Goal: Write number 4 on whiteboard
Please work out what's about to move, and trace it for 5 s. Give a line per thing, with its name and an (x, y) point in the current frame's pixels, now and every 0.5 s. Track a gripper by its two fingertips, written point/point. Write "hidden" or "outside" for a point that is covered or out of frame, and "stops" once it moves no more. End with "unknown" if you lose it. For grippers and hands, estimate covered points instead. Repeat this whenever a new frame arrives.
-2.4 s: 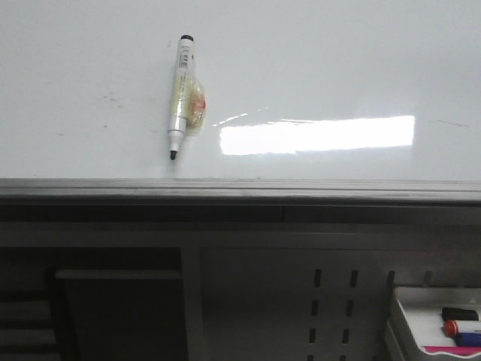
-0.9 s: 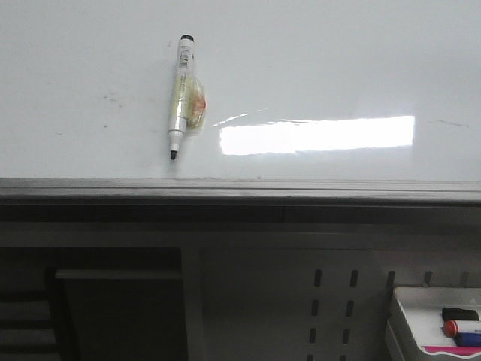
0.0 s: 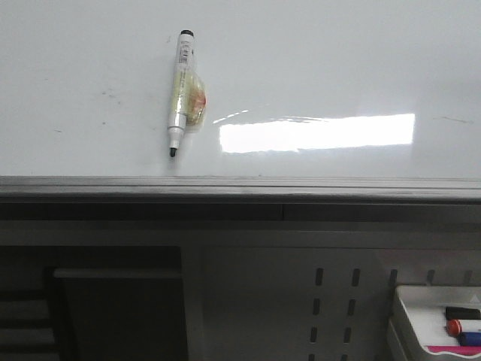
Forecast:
white marker with taped red magnet: (182, 95) (182, 95) (182, 95) (182, 95) (182, 95) (192, 82) (263, 5) (301, 6) (327, 8) (326, 14) (339, 36)
left gripper: outside outside (164, 52)/(125, 79) (189, 77)/(190, 125) (201, 85)/(190, 123) (204, 98)/(189, 126) (236, 53)/(229, 41) (260, 64)/(253, 48) (277, 74)/(270, 56) (276, 77)/(269, 60) (281, 96)/(277, 75)
right gripper: outside outside outside outside outside outside outside outside (313, 19)/(330, 11) (320, 24)/(336, 16) (324, 33)/(341, 29)

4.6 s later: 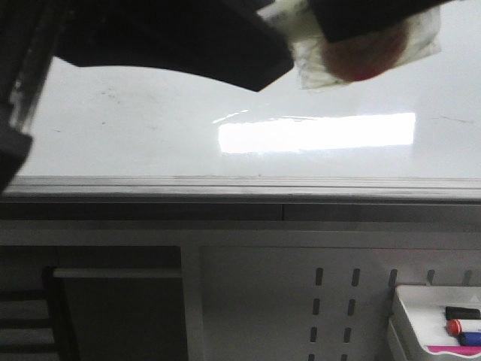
white marker with taped red magnet: (327, 15) (342, 41) (346, 76) (323, 49) (300, 47) (301, 49) (294, 57) (256, 94) (333, 82) (395, 57) (369, 6)
left gripper: (277, 77)/(269, 60) (283, 101)/(280, 79) outside outside outside outside outside outside outside outside outside
right gripper: (323, 25)/(338, 17) (324, 35)/(342, 32) (322, 72)/(338, 71) (302, 42)/(317, 41) (279, 35)/(295, 39) (275, 24)/(292, 43) (263, 22)/(280, 54) (218, 59)/(240, 95) (314, 33)/(318, 82) (392, 7)/(386, 55) (360, 0)/(370, 4)

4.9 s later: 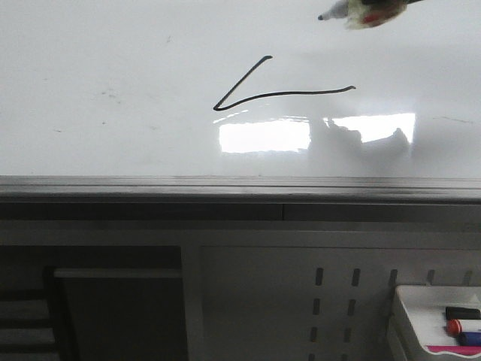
white marker with taped red magnet: (376, 5) (343, 11) (328, 48) (317, 102) (306, 106) (269, 64) (219, 52) (189, 19) (187, 14) (192, 17) (207, 71)
left gripper: outside outside outside outside outside (51, 44)/(60, 11) (144, 90)/(135, 71) (155, 111)/(145, 89) (148, 119)/(139, 95) (143, 126)/(135, 102) (164, 184)/(154, 154)
right gripper: (368, 0)/(380, 2) (329, 0)/(331, 10) (329, 6)/(314, 43) (310, 38)/(301, 100) (288, 60)/(294, 106) (247, 73)/(266, 67) (194, 64)/(216, 56) (172, 34)/(195, 26) (167, 33)/(190, 23) (164, 41)/(188, 29) (182, 98)/(204, 83)

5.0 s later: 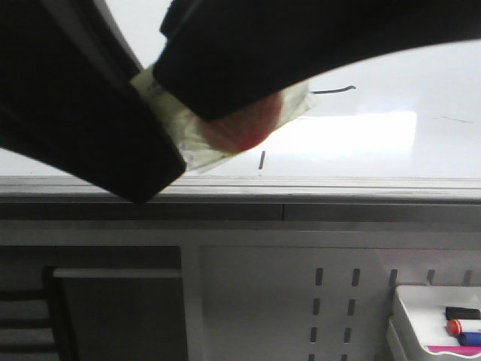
white marker with taped red magnet: (207, 71) (192, 75) (197, 73) (216, 66) (190, 49) (158, 44) (162, 32) (160, 32) (160, 32) (167, 36) (166, 52)
left gripper: (164, 184)/(154, 154) (158, 187)/(149, 156) (159, 185)/(150, 155) (225, 138)/(207, 128) (225, 41)/(210, 94) (200, 41)/(178, 87) (203, 26)/(181, 75) (201, 25)/(180, 75) stops
right gripper: (182, 98)/(204, 83) (143, 117)/(195, 90) outside outside outside outside outside outside outside outside outside

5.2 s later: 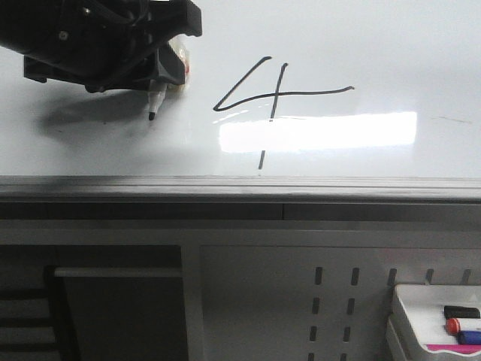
left gripper: (200, 23)/(183, 74) (200, 23)/(184, 74) (202, 19)/(197, 68) (192, 12)/(196, 60) (171, 4)/(140, 31) outside outside outside outside outside outside

